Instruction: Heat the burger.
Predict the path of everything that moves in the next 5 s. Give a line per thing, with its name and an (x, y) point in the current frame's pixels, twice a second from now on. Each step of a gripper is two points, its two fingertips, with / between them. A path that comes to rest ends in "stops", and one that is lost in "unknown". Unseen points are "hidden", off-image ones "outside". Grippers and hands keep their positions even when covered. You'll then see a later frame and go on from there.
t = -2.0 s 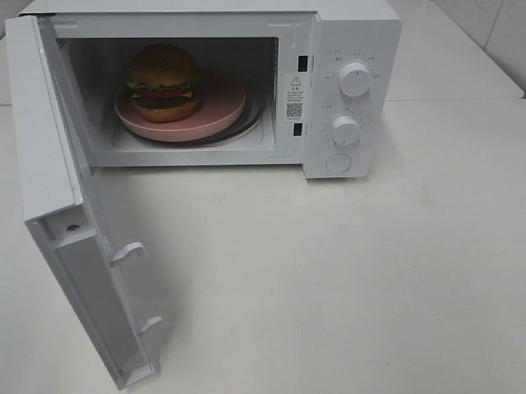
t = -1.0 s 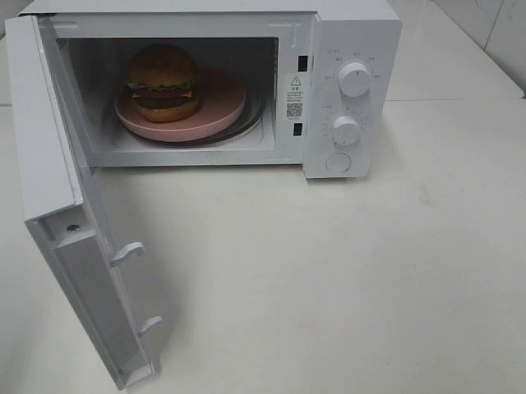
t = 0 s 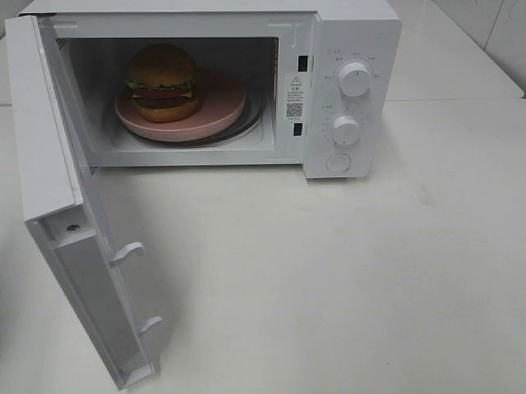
white microwave door: (76, 189) (76, 189) (76, 189) (113, 171) (143, 149) (161, 121) (173, 103) stops
left gripper: outside outside (23, 153)/(26, 159) (61, 136)/(65, 143) (104, 118)/(109, 124) (153, 97)/(160, 101) (194, 82)/(202, 85) (224, 75)/(232, 78) (234, 74)/(244, 76) (221, 82)/(273, 99) (154, 142)/(223, 151)

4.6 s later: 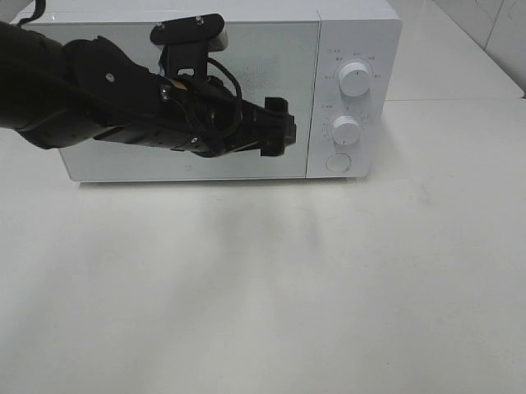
left gripper: (217, 85)/(279, 105) (138, 156)/(209, 163) (90, 199)/(167, 198) outside outside outside outside outside outside outside outside

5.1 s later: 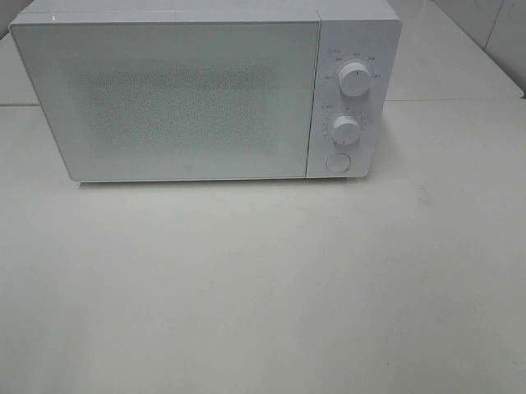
right gripper: outside outside outside outside (473, 125)/(524, 126) (401, 146)/(479, 147) (346, 149)/(426, 150) (323, 138)/(401, 138) (318, 124)/(392, 124) (318, 120)/(387, 120) (311, 126)/(380, 126)

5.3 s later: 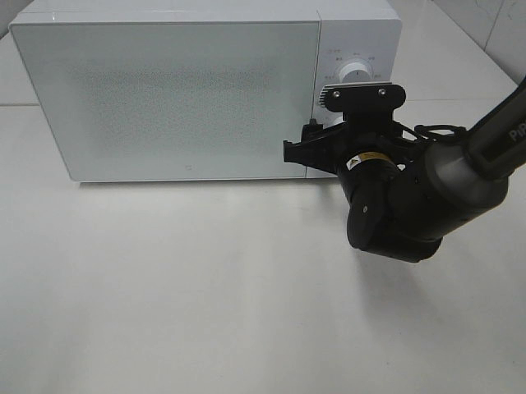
right gripper: (314, 127)/(376, 127) (324, 127)/(367, 131) (329, 124)/(363, 135) (334, 122)/(358, 138) (345, 117)/(346, 143) (347, 117)/(344, 144) (346, 117)/(344, 144) (338, 114)/(340, 166) (312, 129)/(342, 178) (294, 171)/(347, 186) (330, 231)/(380, 215)

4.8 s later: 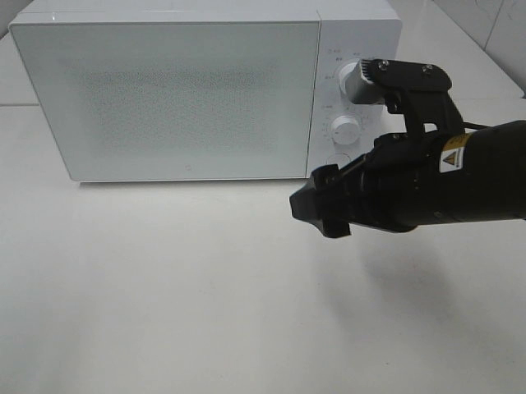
right gripper: (295, 206)/(349, 193) (379, 257)/(427, 240) (478, 289)/(524, 275) outside outside outside outside outside outside (464, 85)/(524, 80) (463, 99)/(524, 96)

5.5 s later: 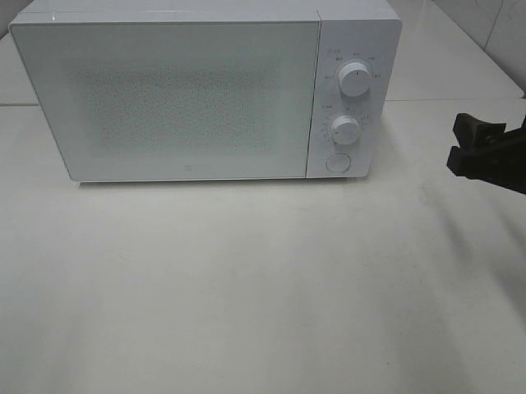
right gripper: (459, 122)/(524, 123) (420, 154)/(485, 152) (403, 159)/(450, 163) (386, 164)/(415, 174) (376, 169)/(388, 181) (375, 177)/(377, 186) (368, 184)/(370, 193) (348, 174)/(350, 183) (342, 168)/(343, 176) (336, 161)/(337, 169) (338, 159)/(339, 167)

